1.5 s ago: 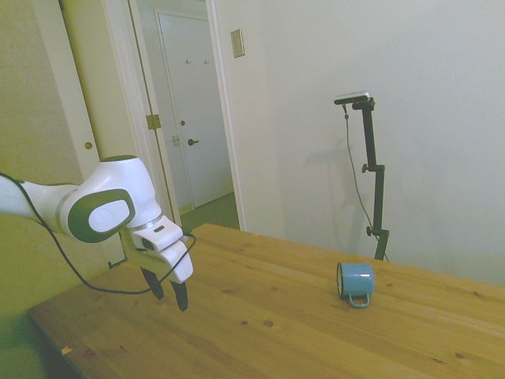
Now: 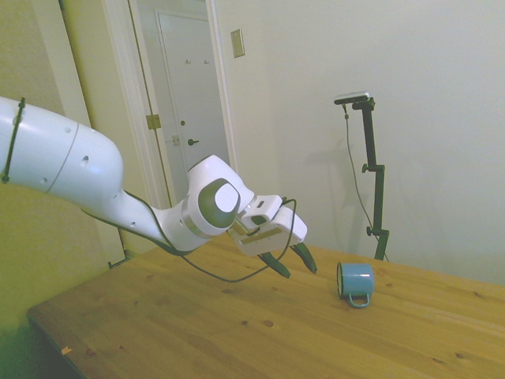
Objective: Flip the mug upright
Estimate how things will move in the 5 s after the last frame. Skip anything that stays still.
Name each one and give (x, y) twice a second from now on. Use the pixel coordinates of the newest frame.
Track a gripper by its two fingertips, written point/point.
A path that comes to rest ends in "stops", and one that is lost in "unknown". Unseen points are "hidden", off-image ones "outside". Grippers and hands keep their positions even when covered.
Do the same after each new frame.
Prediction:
blue enamel mug: (356, 283) (356, 283) (356, 283) (356, 283) (356, 283) (356, 283) (358, 283) (358, 279) (343, 260) (310, 261) (279, 261)
gripper: (312, 270)/(288, 274) (331, 262)/(308, 274) (349, 261)/(329, 276) (363, 260)/(347, 277) (367, 258)/(353, 276) (368, 258)/(355, 275) (364, 263)/(356, 273) (361, 267)/(359, 269) (356, 243)/(356, 243) (311, 254)/(311, 254) (291, 243)/(291, 243)

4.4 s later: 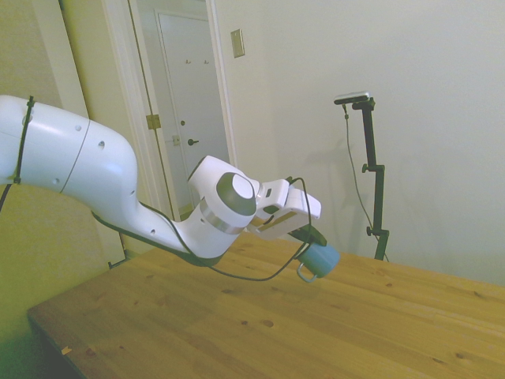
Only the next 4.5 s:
blue enamel mug: (318, 260) (279, 264) (280, 248) (281, 255) (284, 268) (288, 273) stops
gripper: (320, 246)/(320, 246) (290, 250)/(290, 250) (295, 238)/(295, 238) (294, 242)/(294, 242) (297, 257)/(297, 257) (302, 264)/(302, 264) (304, 266)/(304, 266) (305, 269)/(304, 269) (307, 268)/(303, 268) (296, 251)/(278, 250)

